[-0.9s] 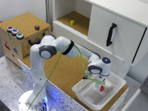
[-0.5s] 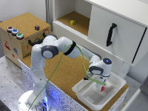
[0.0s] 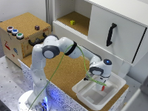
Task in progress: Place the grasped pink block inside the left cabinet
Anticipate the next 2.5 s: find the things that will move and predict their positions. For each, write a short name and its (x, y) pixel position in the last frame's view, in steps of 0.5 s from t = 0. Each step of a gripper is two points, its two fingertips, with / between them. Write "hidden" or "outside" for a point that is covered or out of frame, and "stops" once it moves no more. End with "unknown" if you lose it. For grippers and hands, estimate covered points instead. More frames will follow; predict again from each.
pink block: (102, 88) hidden (102, 70) hidden (83, 46) hidden
gripper: (102, 88)/(105, 84) (106, 77)/(106, 75) (101, 64)/(100, 62) (93, 52)/(90, 50) (82, 40)/(79, 39) (78, 31)/(74, 30)

